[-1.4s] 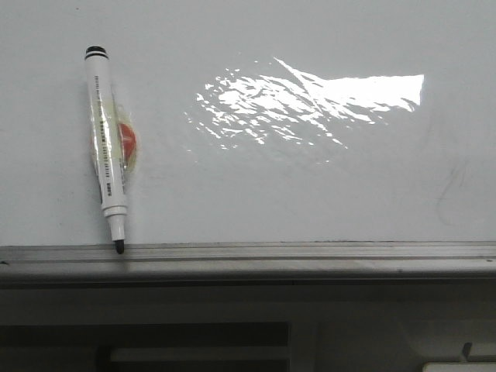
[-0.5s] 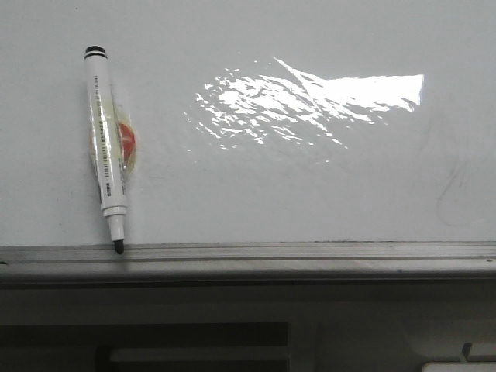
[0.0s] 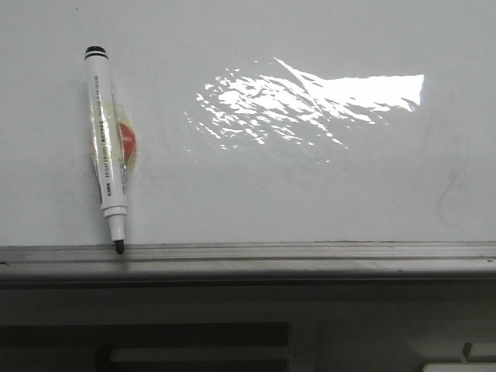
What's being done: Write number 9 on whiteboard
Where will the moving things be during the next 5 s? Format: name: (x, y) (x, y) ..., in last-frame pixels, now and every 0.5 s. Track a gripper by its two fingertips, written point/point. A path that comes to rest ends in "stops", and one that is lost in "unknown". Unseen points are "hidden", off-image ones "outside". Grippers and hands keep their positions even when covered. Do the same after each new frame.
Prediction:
white marker with taped red magnet: (107, 148) (107, 148) (107, 148) (107, 148) (107, 148) (107, 148) (107, 148) (107, 148) (109, 147) (125, 143) (167, 132)
left gripper: outside outside outside outside outside outside outside (141, 181)/(127, 176) (154, 199)/(136, 191) (142, 199)/(123, 187) (156, 213)/(136, 183)

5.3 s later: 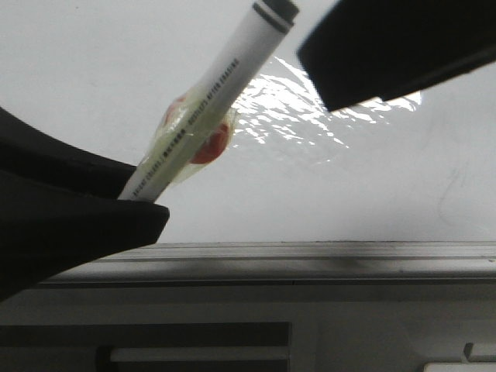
white marker with taped red magnet: (192, 126) (215, 96) (238, 66) (261, 36) (265, 6) (277, 23) (260, 75) (235, 110) (214, 111) (173, 116) (89, 141)
left gripper: (164, 221)/(143, 180) (119, 162)/(101, 131) (74, 104)/(58, 83) (29, 45)/(15, 35) outside outside outside (114, 149)/(86, 103) (202, 182)/(173, 138) (168, 181)/(141, 150) (105, 186)/(81, 154)
right gripper: (302, 56)/(325, 102) (304, 37)/(326, 71) (305, 19)/(327, 39) (306, 0)/(327, 8) outside outside outside (231, 66)/(274, 77) (205, 67)/(254, 80) (191, 58)/(258, 76) (164, 51)/(267, 77)

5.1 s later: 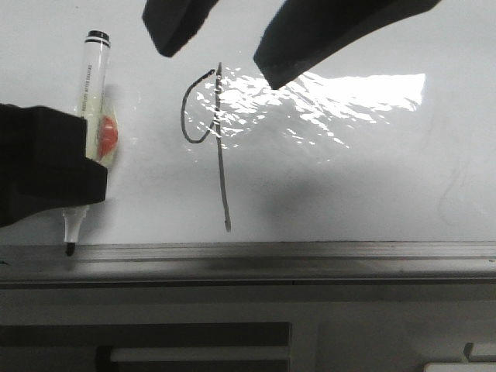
white marker with taped red magnet: (87, 142) (89, 155) (85, 145) stops
left gripper: (105, 184)/(85, 139) (109, 195)/(91, 143) (106, 184)/(97, 136) outside outside outside outside outside outside outside outside
right gripper: (164, 51)/(267, 77) (161, 50)/(267, 79) (169, 62)/(273, 87) (275, 47)/(346, 68) (382, 31)/(418, 50) (488, 16)/(491, 31) outside outside outside outside outside

